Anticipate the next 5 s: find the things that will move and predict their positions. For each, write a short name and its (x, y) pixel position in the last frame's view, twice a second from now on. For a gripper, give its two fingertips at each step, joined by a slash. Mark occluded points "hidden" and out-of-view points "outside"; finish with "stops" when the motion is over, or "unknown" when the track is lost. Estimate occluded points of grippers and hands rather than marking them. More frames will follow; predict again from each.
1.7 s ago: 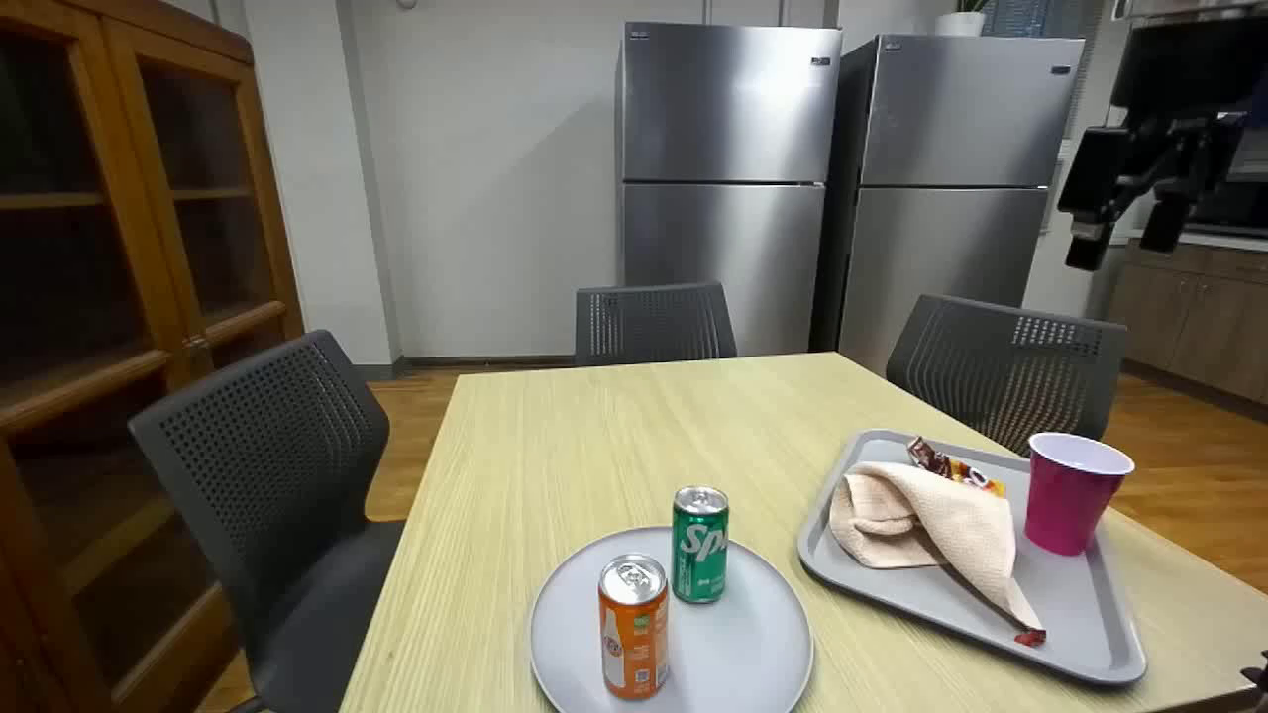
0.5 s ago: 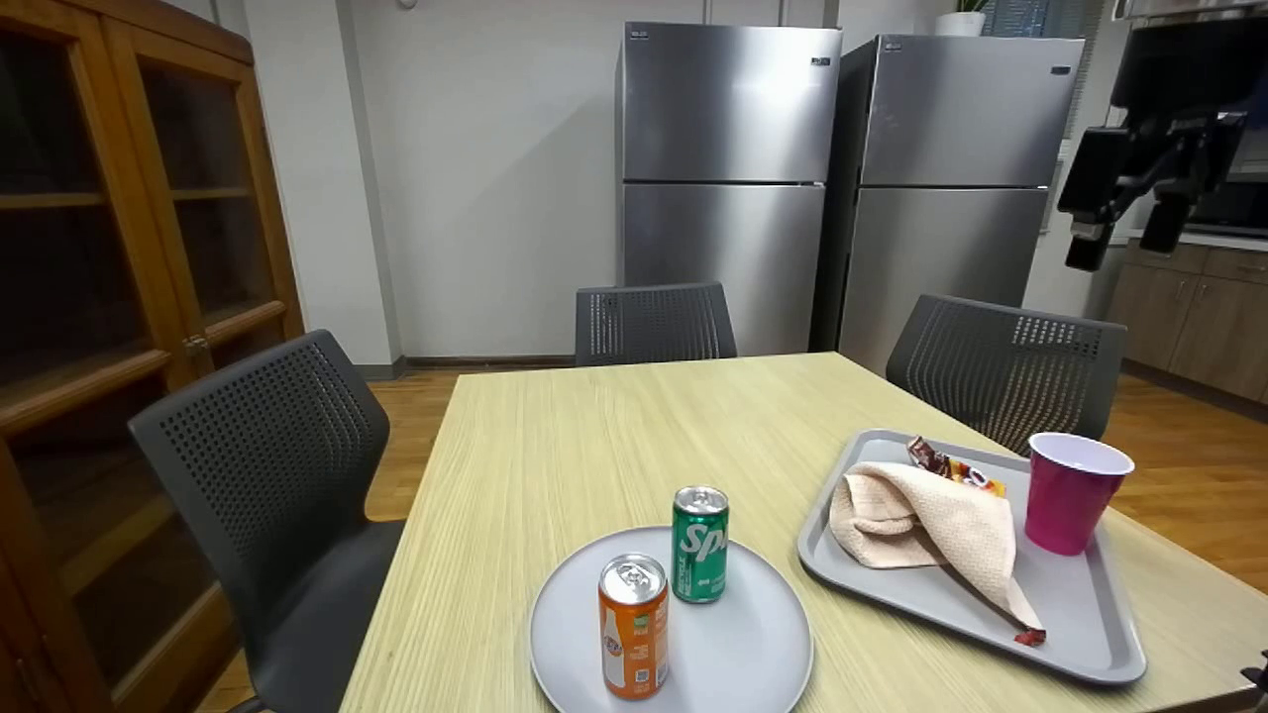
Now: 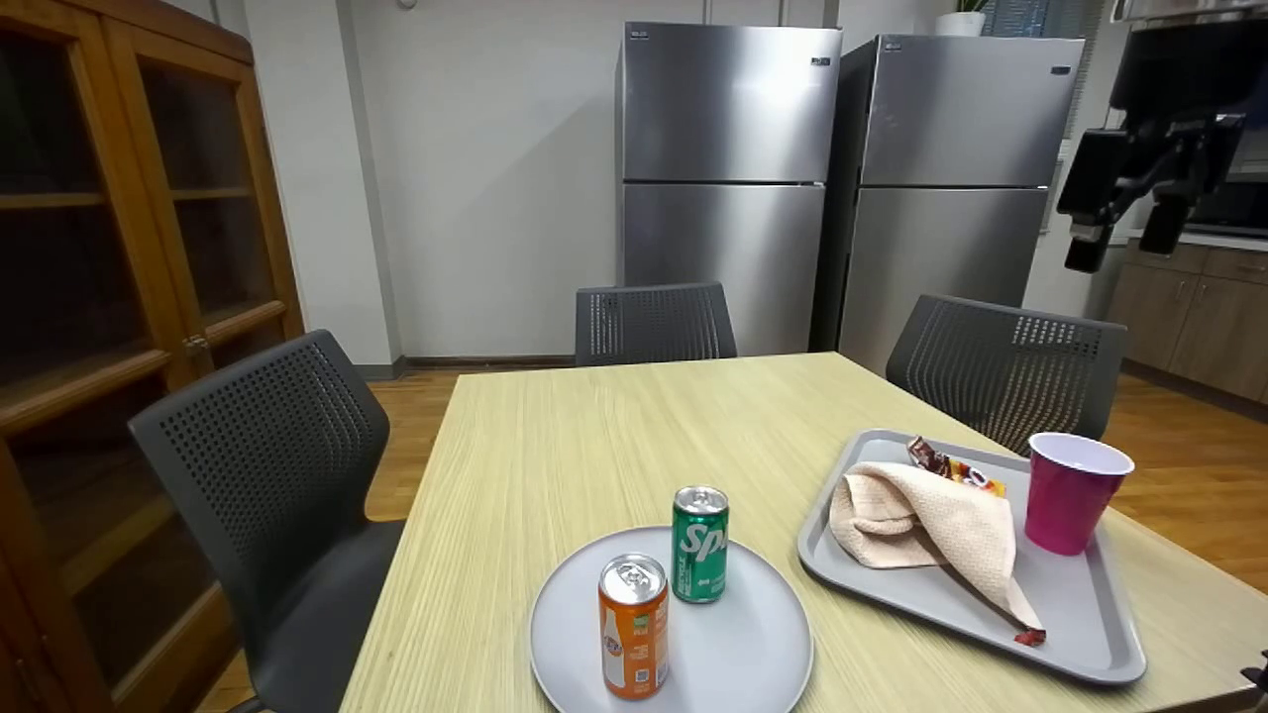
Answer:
gripper: (1148, 250)/(1086, 269) (1111, 279)/(1052, 299) (1047, 330)/(999, 354) (990, 383)/(955, 413) (954, 431)/(924, 461) (937, 450)/(912, 483) (931, 475)/(908, 510) (924, 496)/(904, 533) (917, 512)/(904, 540) (910, 521)/(907, 527) (907, 509)/(905, 514)

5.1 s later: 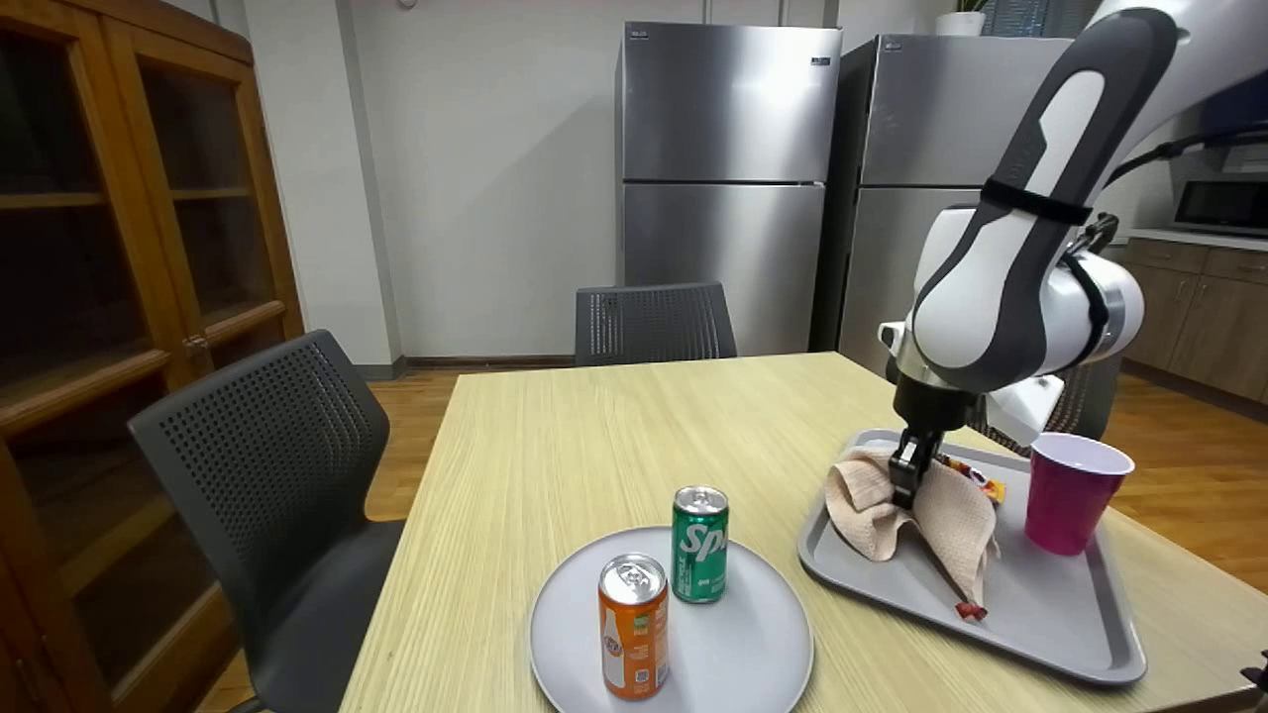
beige cloth towel: (915, 515) (895, 470) (855, 442) (814, 415) (789, 426) (768, 447) (752, 466) (744, 482) stops
gripper: (905, 501)/(902, 505) (887, 457)/(885, 462) (854, 421)/(851, 425) (817, 401)/(814, 405) (782, 410)/(779, 414) (762, 440)/(759, 444) (753, 449)/(750, 453) (758, 429)/(741, 448) (776, 397)/(752, 423) (826, 381)/(803, 406) (897, 379)/(871, 404)

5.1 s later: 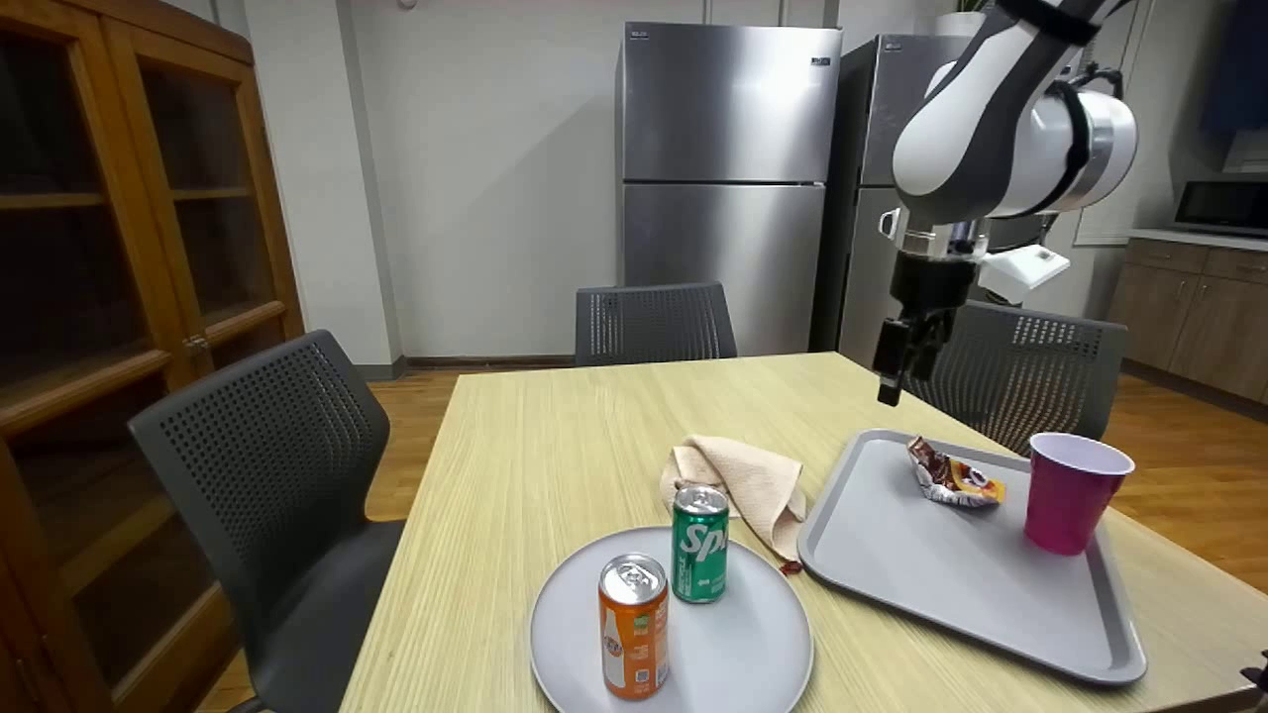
gripper: (915, 379)/(889, 403) (991, 378)/(962, 401) (1050, 395)/(1021, 419) (1050, 396)/(1021, 421) (1048, 397)/(1020, 422) (1044, 412)/(1021, 440) (1050, 428)/(1028, 456) (1053, 443)/(1032, 471) (1054, 453)/(1034, 482) (1055, 464)/(1040, 485) (1049, 476)/(1046, 480)

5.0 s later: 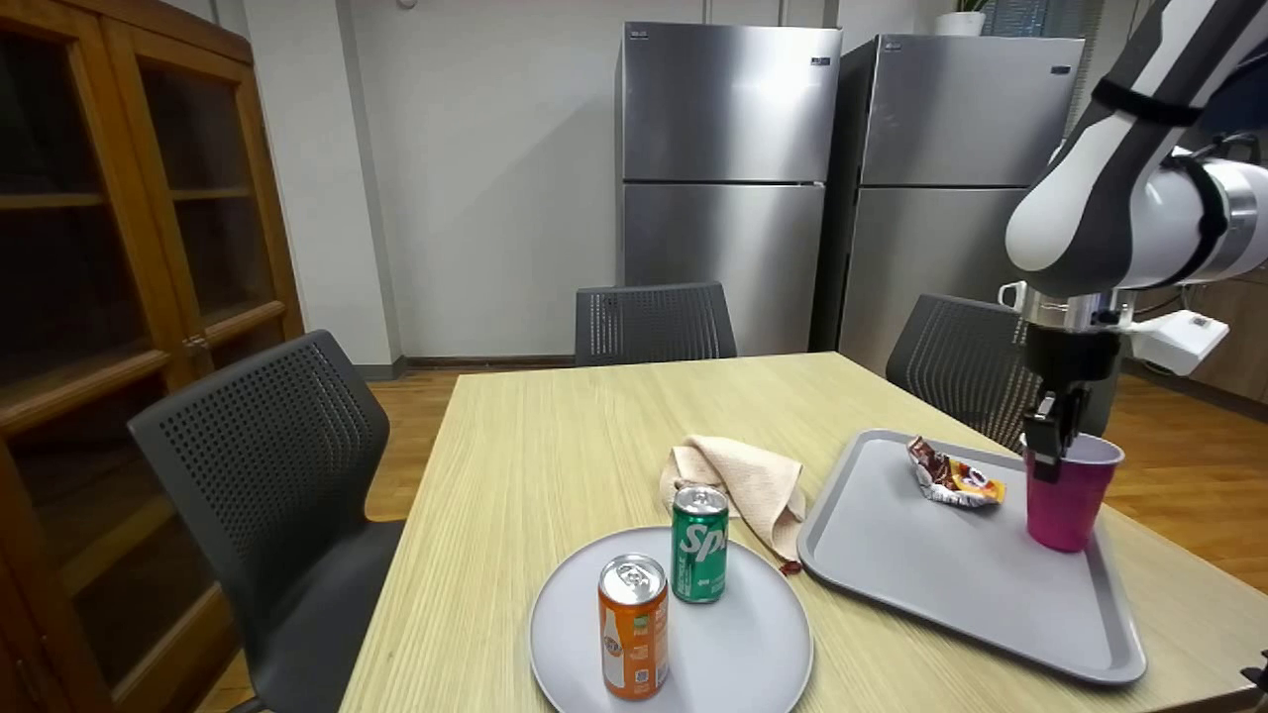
magenta plastic cup: (1066, 487) (1058, 481) (1054, 454) (1071, 433) (1100, 428) (1150, 438) (1197, 456) (1213, 470) (1220, 480) (1205, 488) (1192, 504)
gripper: (1049, 476)/(1046, 480) (1045, 471)/(1044, 472) (1041, 442)/(1040, 443) (1058, 421)/(1057, 423) (1086, 418)/(1085, 419) (1137, 425)/(1135, 426) (1181, 443)/(1180, 445) (1204, 457)/(1203, 459) (1211, 466)/(1209, 467) (1191, 472)/(1190, 473) (1176, 490)/(1174, 492)

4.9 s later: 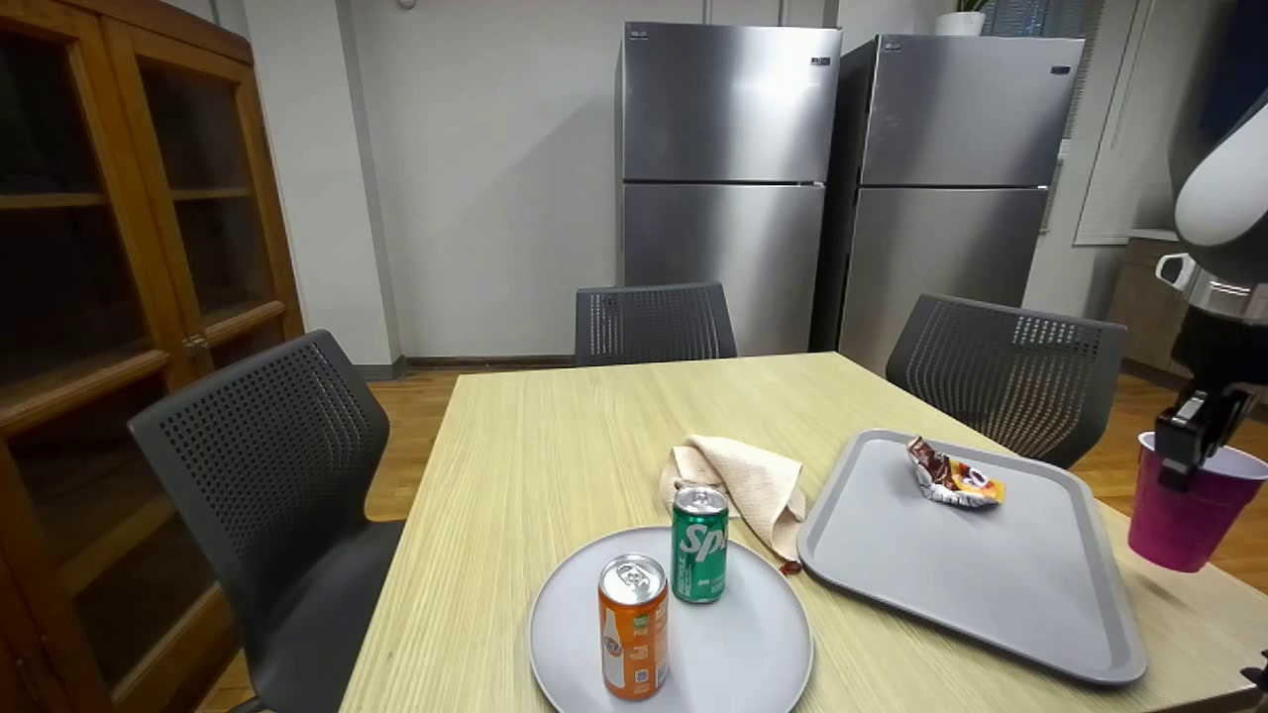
magenta plastic cup: (1191, 499) (1196, 516) (1198, 531) (1197, 541) stops
gripper: (1175, 485)/(1173, 486) (1179, 501)/(1177, 503) (1182, 513)/(1180, 514) (1189, 512)/(1177, 523) (1193, 475)/(1159, 503) (1180, 432)/(1141, 462) (1176, 430)/(1137, 460) (1176, 430)/(1137, 460) (1175, 430)/(1136, 460) (1148, 420)/(1111, 450) (1103, 410)/(1068, 439)

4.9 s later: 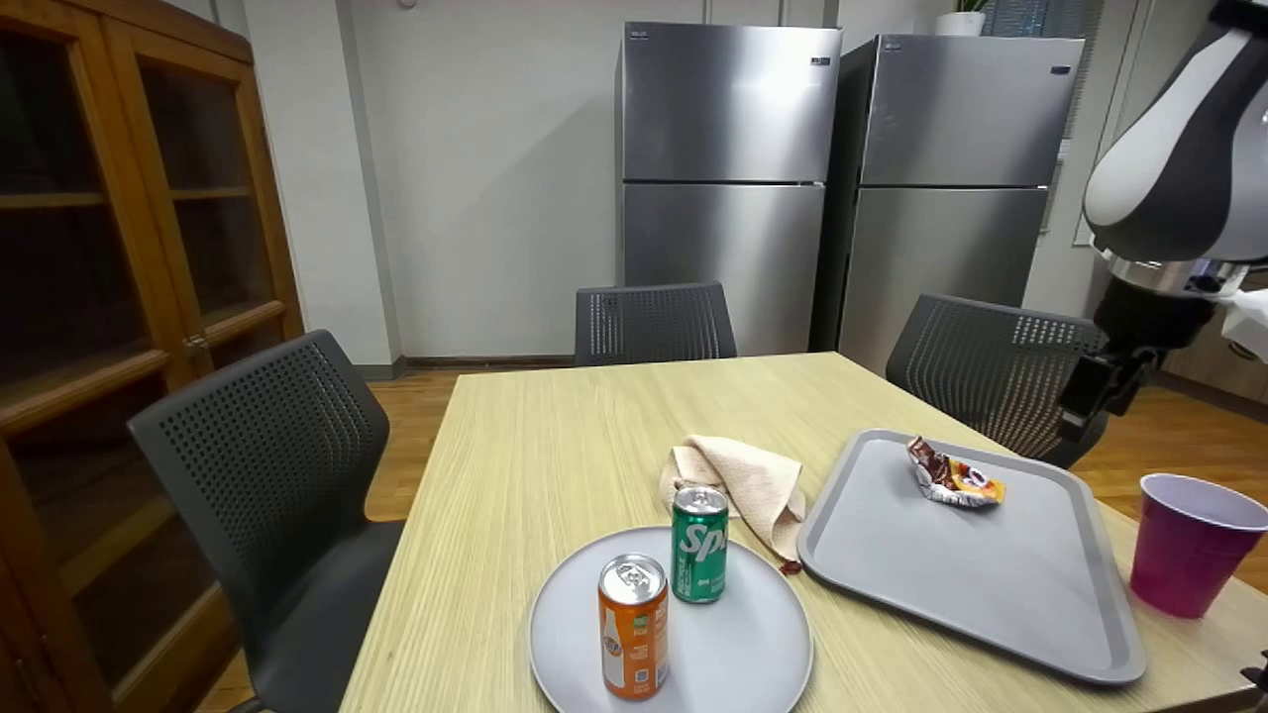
gripper: (1109, 411)/(1074, 440) (1068, 408)/(1034, 434) (1045, 415)/(1014, 442) (1033, 429)/(1003, 455) (1024, 439)/(999, 466) (1025, 438)/(1000, 466) (1014, 441)/(992, 470) (1002, 444)/(980, 473) (990, 447)/(966, 475) (979, 454)/(958, 478) (967, 468)/(960, 477)

